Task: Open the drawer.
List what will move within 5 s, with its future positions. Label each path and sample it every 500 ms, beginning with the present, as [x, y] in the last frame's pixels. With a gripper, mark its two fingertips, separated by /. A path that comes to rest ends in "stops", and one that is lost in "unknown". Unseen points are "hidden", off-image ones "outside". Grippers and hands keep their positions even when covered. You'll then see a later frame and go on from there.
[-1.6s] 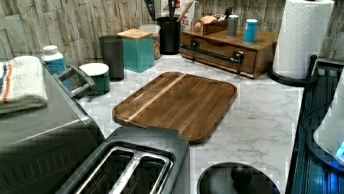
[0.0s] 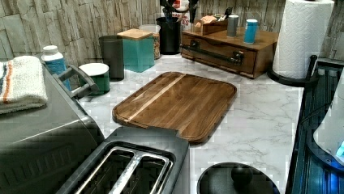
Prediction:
wooden drawer with black handle: [230, 50] [230, 50] [230, 50] [230, 50] [230, 50] [230, 50] [230, 50] [230, 50] [230, 50] [224, 53] [214, 57]
black robot gripper: [169, 23]/[191, 23] [187, 40]/[203, 33] [184, 42]/[200, 32] [181, 42]/[198, 32] [187, 47]/[203, 37] [191, 54]/[207, 43] [193, 61]/[210, 51] [194, 66]/[210, 55] [194, 66]/[210, 56] [186, 69]/[203, 59] [173, 74]/[191, 63]

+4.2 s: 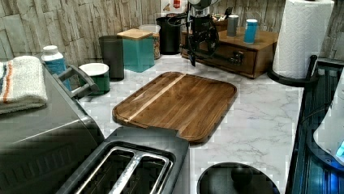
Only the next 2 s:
wooden drawer with black handle: [230, 50] [220, 55] [210, 59] [205, 62] [204, 62]
black robot gripper: [194, 66]/[210, 56] [181, 71]/[198, 60] [167, 78]/[185, 66] [160, 81]/[178, 69] [159, 81]/[178, 70]

